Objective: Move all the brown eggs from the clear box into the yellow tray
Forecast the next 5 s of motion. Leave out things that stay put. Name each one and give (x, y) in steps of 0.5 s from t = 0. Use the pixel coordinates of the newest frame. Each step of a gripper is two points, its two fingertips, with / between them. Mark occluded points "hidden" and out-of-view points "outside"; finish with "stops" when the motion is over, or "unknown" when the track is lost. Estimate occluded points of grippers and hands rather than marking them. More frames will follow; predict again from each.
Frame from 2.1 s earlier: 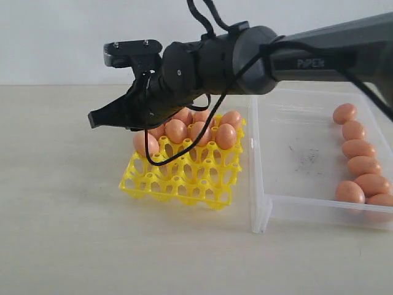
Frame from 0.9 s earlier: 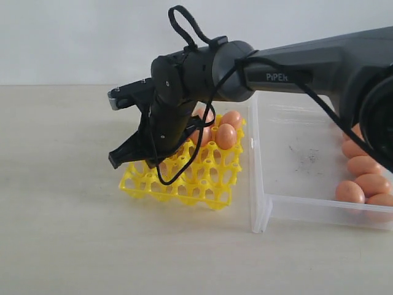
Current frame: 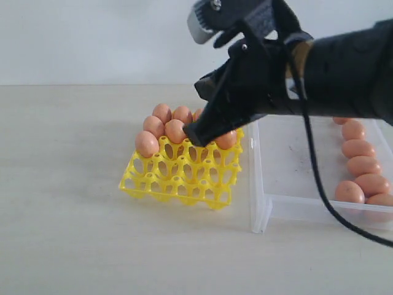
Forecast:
robot's right gripper: (201, 86)/(201, 86) (249, 89)/(250, 89) (372, 50)/(373, 50) outside (365, 5)/(365, 5) outside outside (378, 115)/(378, 115) (294, 152)/(294, 152) (352, 173)/(355, 172) (337, 196)/(370, 194)

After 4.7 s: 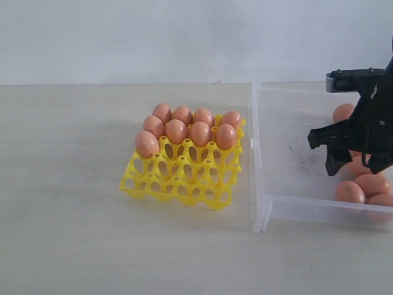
brown egg: (350, 194) (349, 195) (343, 195) (307, 144) (258, 108) (176, 110) (168, 143) (171, 143) (174, 145) stops
robot's right gripper: (331, 171)/(369, 169) (330, 198)/(362, 197) (324, 196)/(351, 196) (291, 124)/(313, 127) (226, 108)/(245, 103) (153, 110)/(171, 107) (155, 146)/(172, 138) (158, 145)/(176, 138) (153, 134)/(178, 125) (147, 114)/(152, 112) (156, 129)/(156, 129)

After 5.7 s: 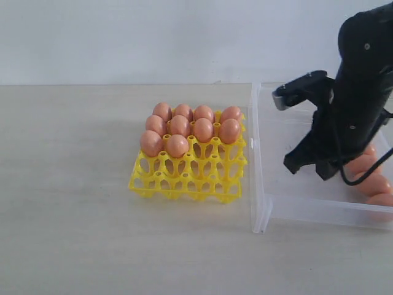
brown egg: (372, 184) (372, 184) (372, 184) (372, 184) (363, 178) (337, 147) (296, 130) (250, 133) (204, 135) (195, 139) (196, 144)
brown egg: (364, 165) (364, 165) (364, 165) (362, 164) (347, 156) (301, 126) (283, 111) (293, 113) (303, 116) (303, 119) (301, 121)
robot's right gripper: (322, 173)/(322, 173) (346, 176)/(369, 158) (382, 175)/(388, 148) (375, 188)/(378, 162) (363, 198)/(367, 174) (308, 142)/(330, 140) (257, 110)/(275, 107) (187, 106)/(204, 98) (183, 131)/(199, 125) (180, 148)/(195, 138) (184, 153)/(198, 141)

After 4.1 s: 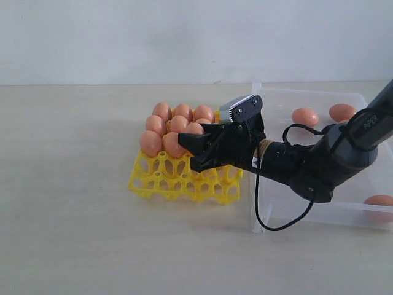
brown egg: (195, 135) (195, 140) (196, 145) (199, 147) (204, 148) stops
brown egg: (305, 117) (303, 119) (300, 122) (301, 130) (303, 141) (306, 141) (322, 157) (335, 192) (334, 201) stops
robot's right gripper: (181, 137)/(196, 129) (180, 149)/(195, 138) (185, 153)/(200, 142) (182, 154)/(203, 139) (182, 106)/(207, 94) (180, 64)/(207, 54) (201, 94)/(201, 94) (255, 83)/(255, 83) (319, 123)/(319, 122) (311, 160)/(335, 154) (309, 173)/(349, 174)

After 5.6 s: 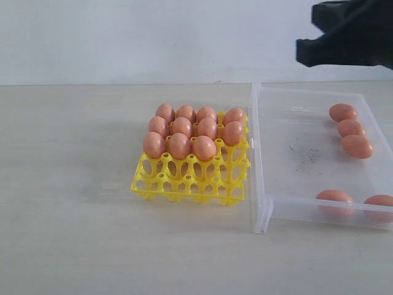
robot's left gripper: outside outside outside outside outside outside outside outside (163, 27)/(165, 29) (291, 153)/(293, 155) (290, 84)/(292, 87)
robot's right gripper: (322, 9)/(322, 8) outside outside stops

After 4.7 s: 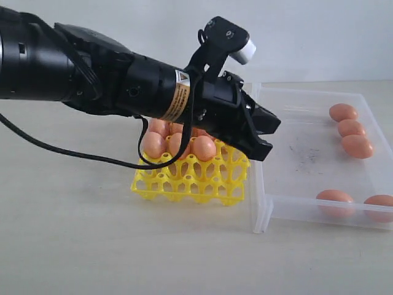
robot's left gripper: (295, 121)/(297, 123) (253, 52)/(253, 55) (256, 121)/(257, 124) (297, 178)/(297, 181) (346, 160)/(346, 162) (355, 170)/(355, 172) (315, 103)/(317, 105) outside outside outside outside

